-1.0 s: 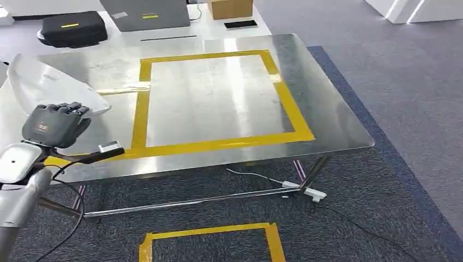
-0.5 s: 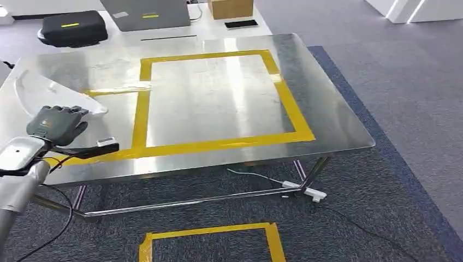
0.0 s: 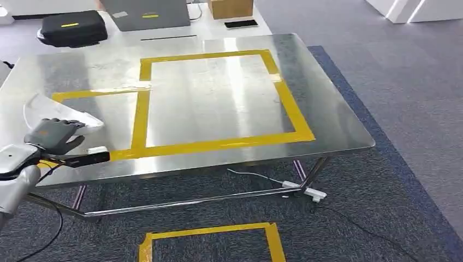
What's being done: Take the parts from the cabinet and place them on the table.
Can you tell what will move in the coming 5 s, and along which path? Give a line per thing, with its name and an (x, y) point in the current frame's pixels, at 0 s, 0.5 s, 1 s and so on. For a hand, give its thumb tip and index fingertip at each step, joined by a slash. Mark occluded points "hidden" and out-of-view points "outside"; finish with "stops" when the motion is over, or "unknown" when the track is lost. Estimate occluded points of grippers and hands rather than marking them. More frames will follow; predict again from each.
white curved plastic part: (58, 121) (57, 124) (58, 122) (58, 122) (57, 122) (69, 125) (83, 130) (91, 133) (89, 133) (87, 134) (93, 131)
left robot hand: (81, 137)/(85, 125) (80, 142)/(83, 131) (82, 143)/(84, 132) (81, 144)/(84, 132) (81, 144)/(83, 132) (85, 147)/(88, 126) (89, 151)/(95, 117) (91, 150)/(92, 111) (90, 142)/(75, 107) (74, 143)/(56, 107) (75, 150)/(62, 114)

